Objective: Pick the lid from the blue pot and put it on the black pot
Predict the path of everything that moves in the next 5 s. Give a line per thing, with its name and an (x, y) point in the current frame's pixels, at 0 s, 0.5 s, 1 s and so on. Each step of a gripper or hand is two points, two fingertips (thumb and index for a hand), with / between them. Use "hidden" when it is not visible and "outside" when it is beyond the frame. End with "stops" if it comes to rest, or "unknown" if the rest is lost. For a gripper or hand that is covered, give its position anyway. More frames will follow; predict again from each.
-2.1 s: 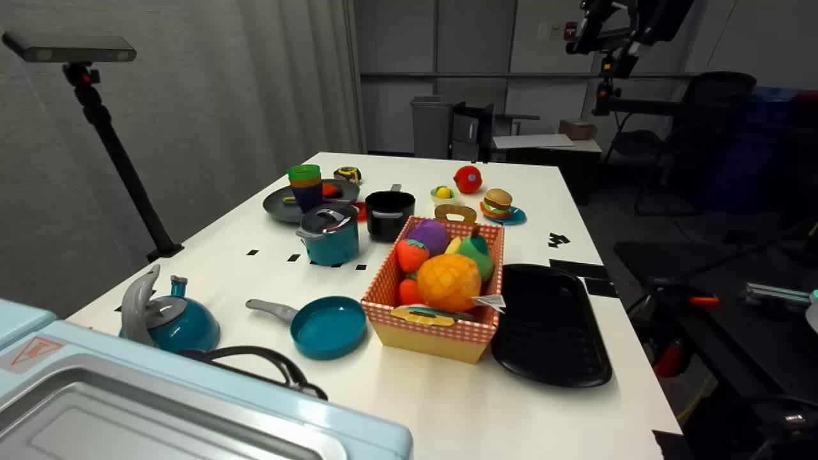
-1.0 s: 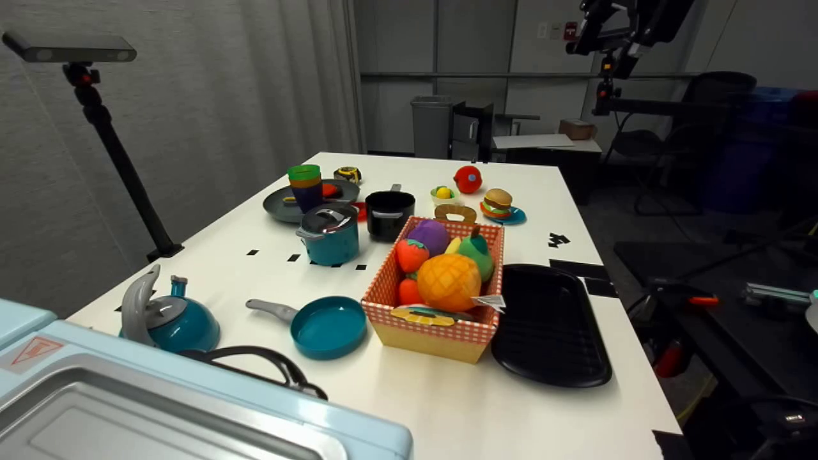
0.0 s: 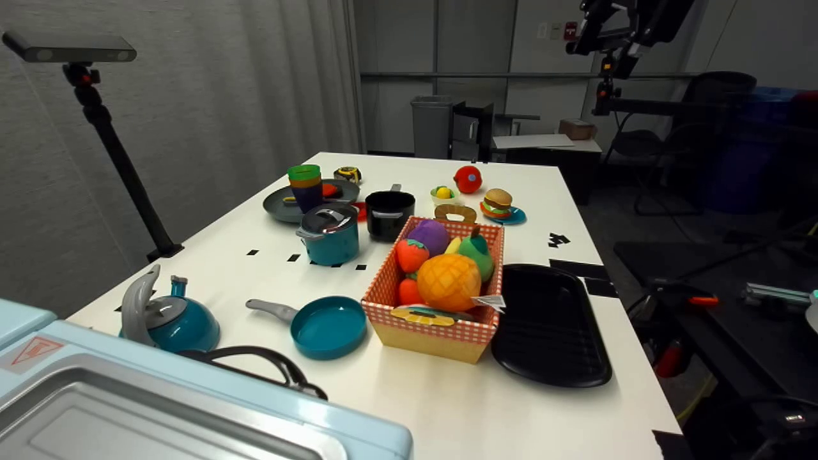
gripper: (582, 51)/(616, 74) (582, 51)/(616, 74) (588, 57)/(618, 76) (596, 59)/(618, 78) (596, 59)/(618, 78) (613, 67)/(631, 87) (603, 56)/(604, 75) (566, 59)/(558, 77) (564, 61)/(556, 79) (559, 63)/(550, 81) (508, 80)/(494, 97)

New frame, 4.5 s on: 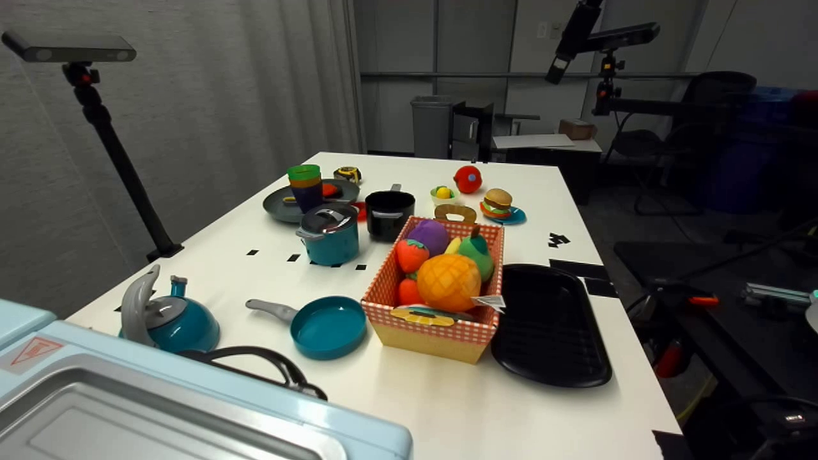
human hand: outside outside outside outside outside (792, 79)/(769, 80) (779, 91)/(756, 94) (772, 107)/(749, 109) (772, 114)/(749, 117) (774, 119)/(753, 122) (778, 117)/(756, 120)
gripper: (561, 62)/(552, 80) (511, 78)/(498, 95) (465, 101)/(442, 117) (467, 100)/(444, 116) (446, 108)/(420, 125) (391, 143)/(361, 162) (352, 164)/(319, 185) (345, 177)/(314, 199) (340, 191)/(309, 213) (339, 199)/(309, 221) (332, 208)/(313, 222)

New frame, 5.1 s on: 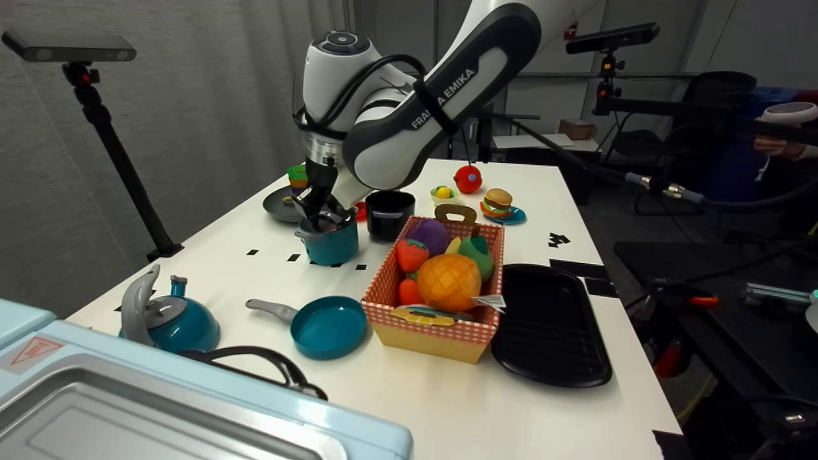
glass pot lid: (327, 217) (338, 205) (349, 192) (361, 181) (391, 188) (393, 201) (391, 201) stops
human hand: (778, 116)/(757, 120) outside outside outside outside outside outside outside (810, 107)/(793, 113) (805, 111)/(783, 114) outside
gripper: (331, 209)/(314, 221) (325, 207)/(320, 210) (331, 177)/(326, 179) (359, 171)/(354, 174) (388, 181)/(383, 183) (394, 194)/(389, 196) (381, 194)/(376, 197) (380, 190)/(375, 192) (384, 188)/(379, 190) (389, 187)/(377, 194) (395, 175)/(366, 189)

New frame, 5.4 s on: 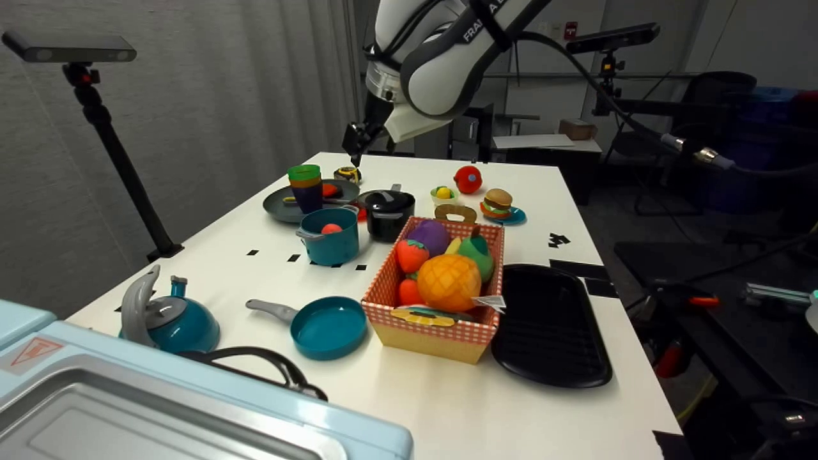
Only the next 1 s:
gripper: (388, 152)/(356, 164) (394, 130)/(362, 142) (428, 110)/(403, 120)

